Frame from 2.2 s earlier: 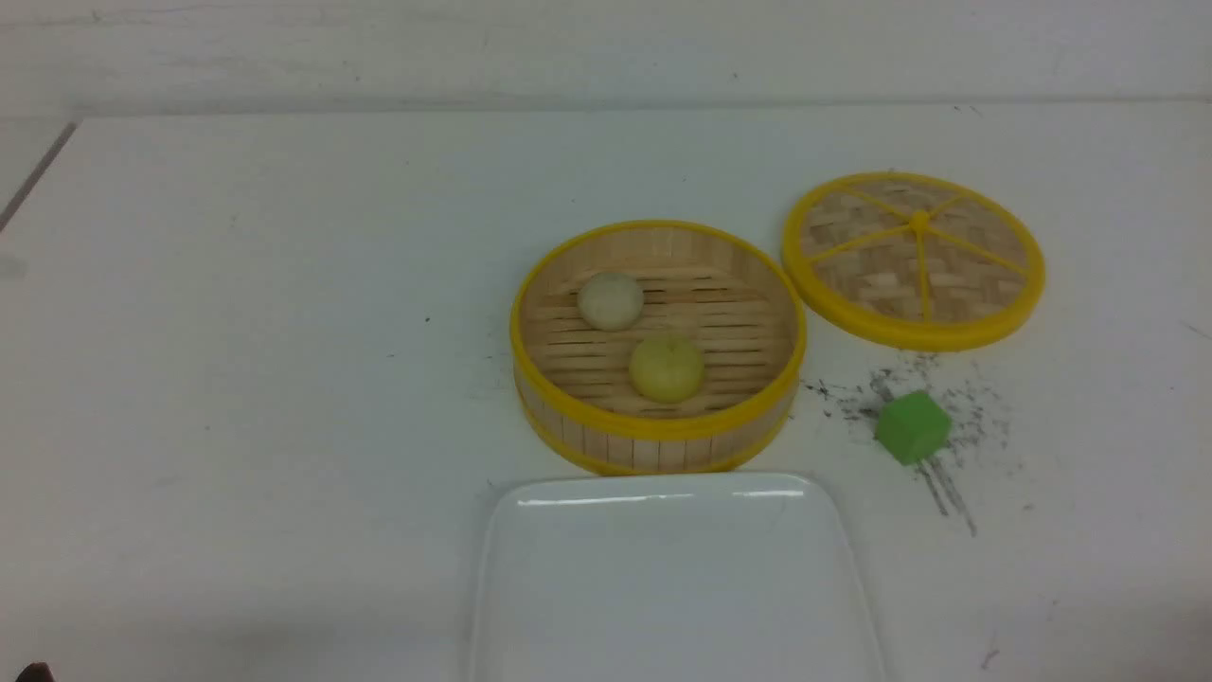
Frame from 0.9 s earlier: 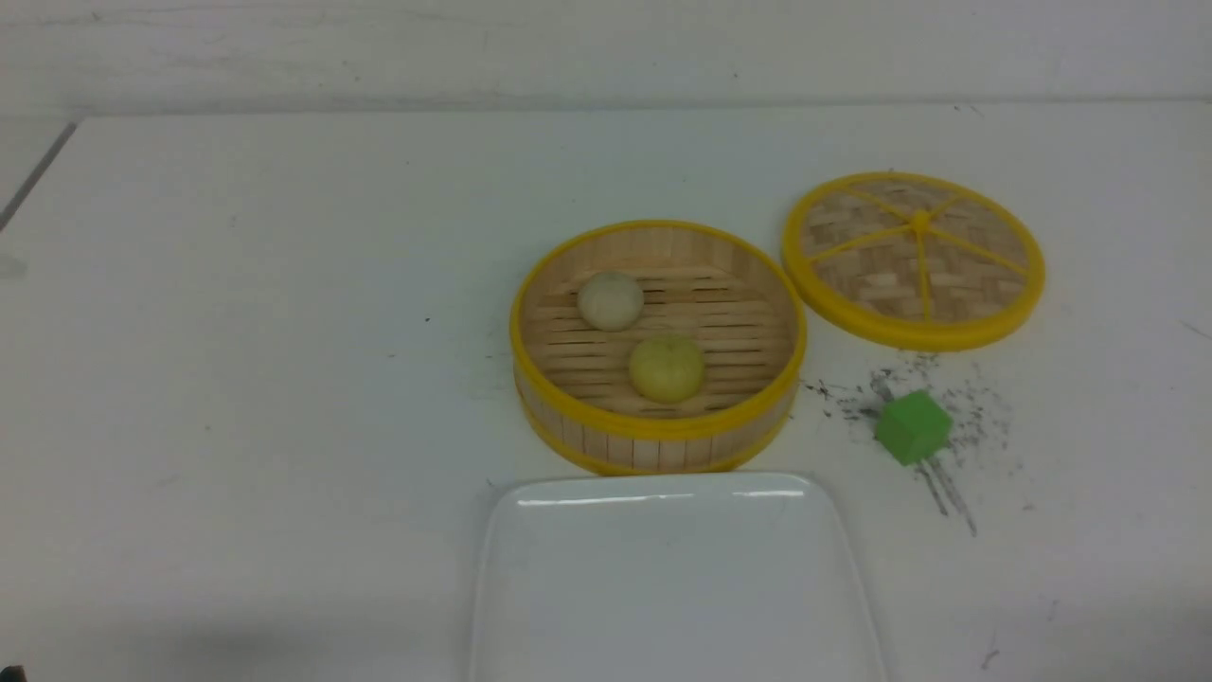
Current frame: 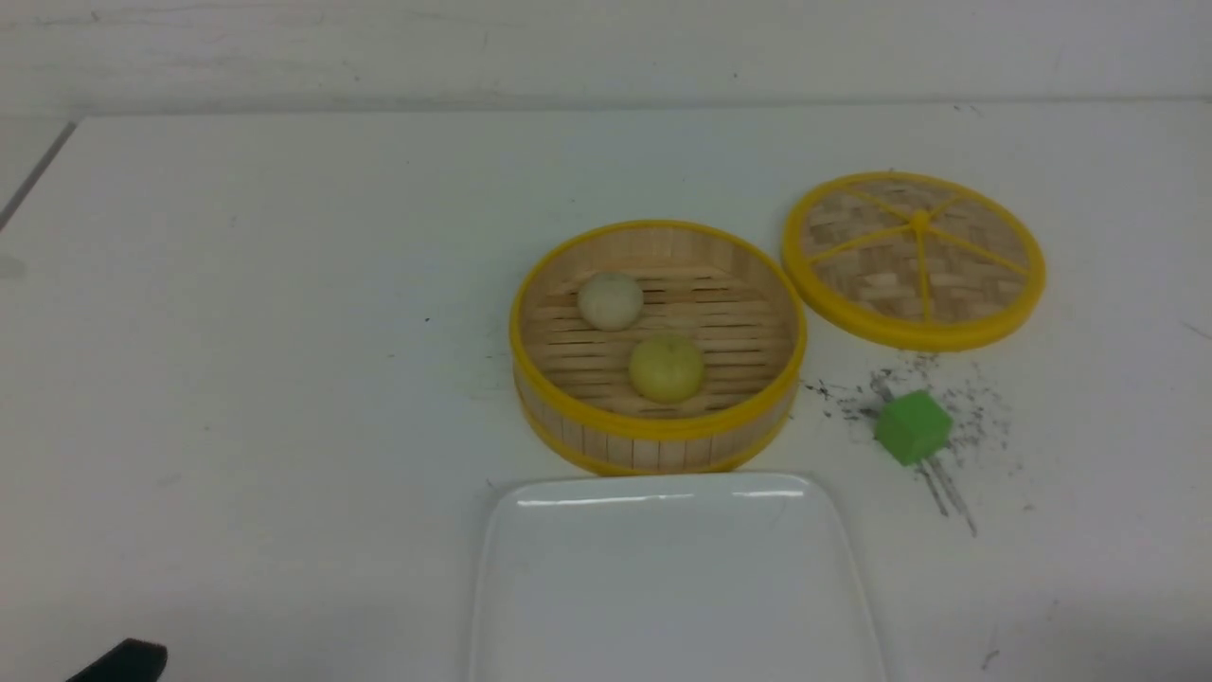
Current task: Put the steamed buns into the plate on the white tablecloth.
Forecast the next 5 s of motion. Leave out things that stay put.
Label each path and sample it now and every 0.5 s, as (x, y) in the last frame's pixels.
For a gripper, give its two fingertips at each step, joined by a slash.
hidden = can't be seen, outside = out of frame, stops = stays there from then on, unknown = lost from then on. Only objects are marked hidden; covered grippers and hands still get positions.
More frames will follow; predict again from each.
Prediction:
white steamed bun: (610, 299) (610, 299) (610, 299) (610, 299) (610, 299) (607, 297) (589, 169) (551, 381) (544, 598) (552, 623) (545, 633)
robot's left gripper: outside/(133, 660) (31, 579)/(26, 550) (193, 573)/(194, 573) (465, 416)/(493, 411) (582, 281)/(645, 281) (587, 310)/(629, 313) (612, 119)/(616, 119) (509, 493)/(514, 493) (516, 590)/(540, 588) (502, 543)/(570, 540) (411, 399)/(485, 398)
robot's right gripper: outside outside outside outside outside outside outside outside outside (1198, 530)/outside (797, 353)/(819, 350)

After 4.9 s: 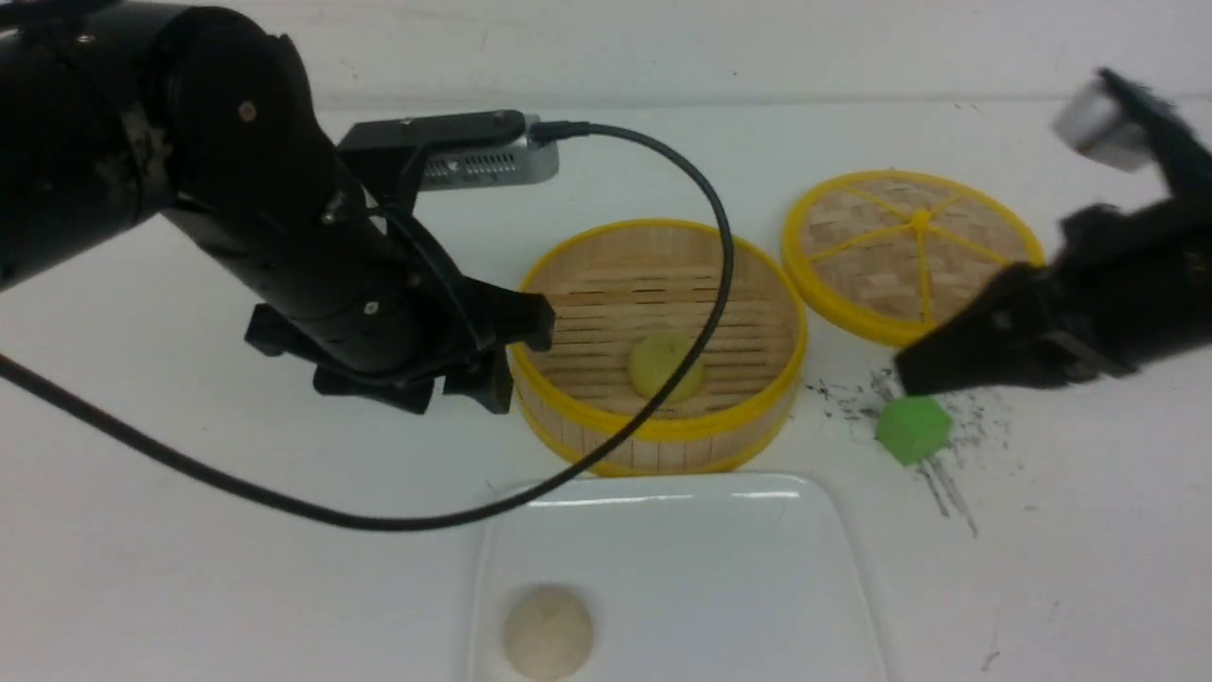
yellow steamed bun: (667, 368) (672, 356) (677, 347) (741, 398) (784, 536) (703, 640) (695, 672) stops
robot's left gripper: (435, 398)/(508, 399) (401, 402)/(475, 397) (401, 401)/(476, 397) (400, 402)/(475, 397) (408, 390)/(482, 383) (406, 389)/(480, 383) (409, 387)/(474, 382) (419, 378)/(431, 377) (407, 381)/(413, 381) (396, 393)/(404, 393) (390, 357)/(393, 357)
robot's right gripper: (896, 374)/(912, 373) (654, 372)/(696, 356) (649, 363)/(689, 346) (718, 315)/(721, 314) (772, 602)/(780, 595) (705, 657)/(748, 614) (1048, 477)/(1049, 476) outside outside outside outside

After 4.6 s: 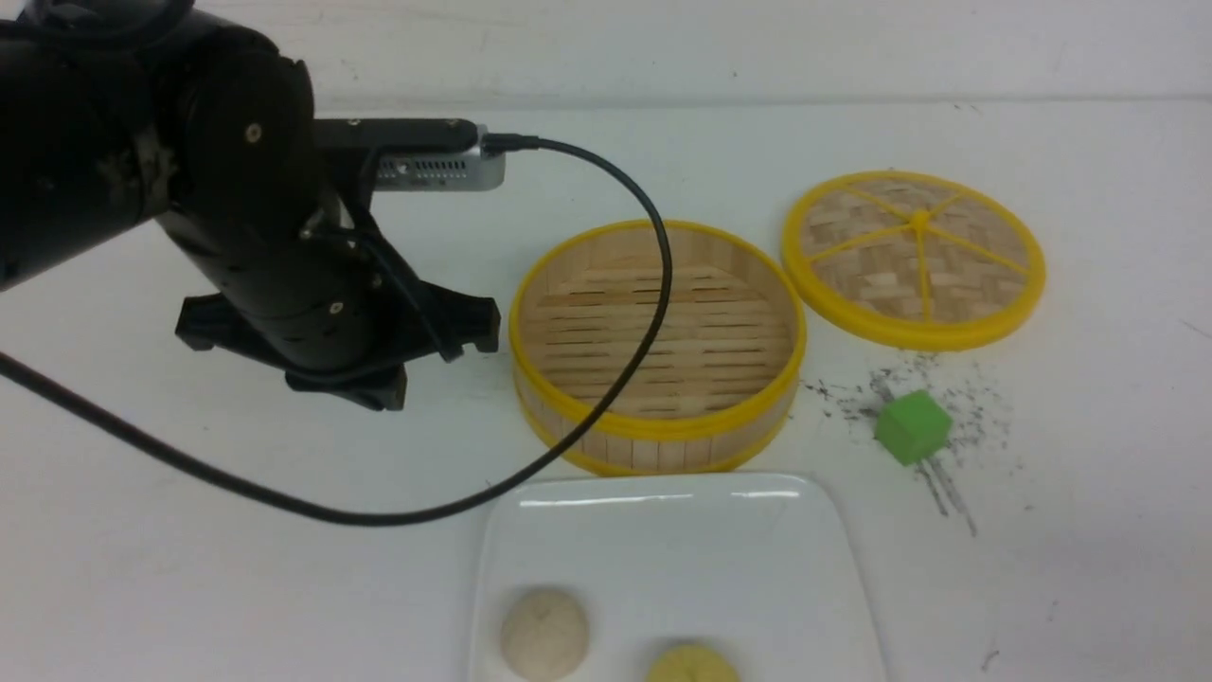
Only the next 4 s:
robot's left gripper: (387, 390)/(396, 390) (366, 311)/(368, 311) outside outside (38, 667)/(45, 666) (140, 587)/(148, 588) (44, 670)/(57, 670) outside outside

